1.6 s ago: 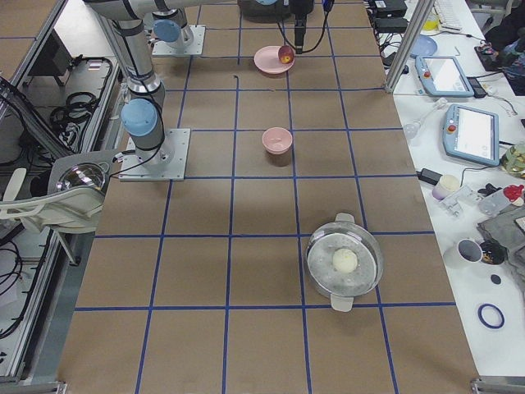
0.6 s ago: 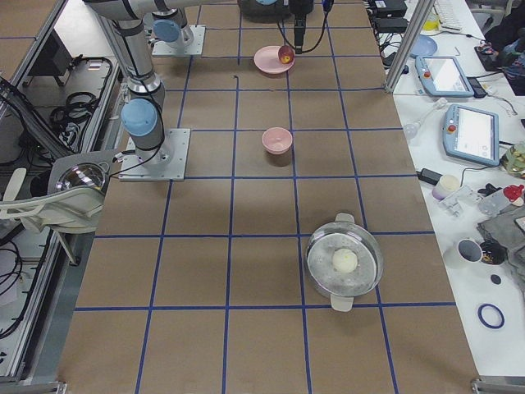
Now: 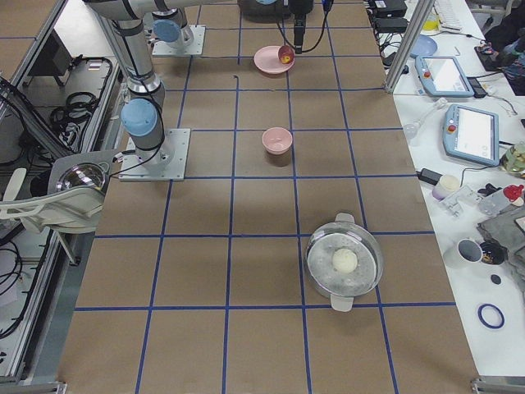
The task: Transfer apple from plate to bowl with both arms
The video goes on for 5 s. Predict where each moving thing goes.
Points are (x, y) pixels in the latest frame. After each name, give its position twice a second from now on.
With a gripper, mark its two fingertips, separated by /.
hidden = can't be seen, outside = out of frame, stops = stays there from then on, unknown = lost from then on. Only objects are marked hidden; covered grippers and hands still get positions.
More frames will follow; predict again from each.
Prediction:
red-yellow apple: (285, 54) (285, 54) (285, 54) (285, 54) hidden hidden hidden hidden hidden (291, 45) (290, 42)
small pink bowl: (277, 140) (277, 140) (277, 140) (277, 140) (277, 140) (277, 140) (277, 140) (278, 140) (280, 140) (281, 140) (286, 130)
left gripper: outside outside outside outside outside (286, 37)/(286, 30) (287, 46)/(287, 39) (288, 54)/(288, 47) (289, 52)/(289, 45) (290, 50)/(290, 43) (289, 45)/(289, 38)
right gripper: (298, 54)/(298, 49) (298, 54)/(298, 49) (298, 54)/(298, 49) (299, 57)/(299, 53) (306, 81)/(306, 75) (313, 104)/(313, 98) (310, 129)/(310, 124) (300, 146)/(301, 140) (293, 148)/(294, 143) (285, 151)/(286, 146) (286, 142)/(287, 138)

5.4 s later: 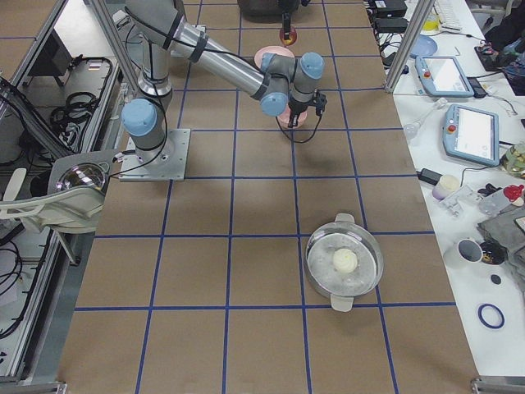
red-yellow apple: (288, 36) hidden hidden hidden hidden (289, 81) (286, 91) (283, 98) stops
small pink bowl: (292, 116) (284, 99) stops
left gripper: (287, 39)/(287, 32) (281, 44)/(281, 37) (279, 45)/(279, 38) (282, 52)/(282, 45) (286, 66)/(286, 60) (289, 84)/(289, 77) (286, 94)/(286, 87) (286, 94)/(286, 86) (285, 78)/(285, 71) (284, 52)/(284, 45) outside
right gripper: (291, 127)/(292, 124) (283, 109)/(283, 106) (282, 112)/(283, 106) (292, 107)/(292, 101) (297, 92)/(297, 86) (297, 75)/(297, 70) (300, 71)/(300, 66) stops

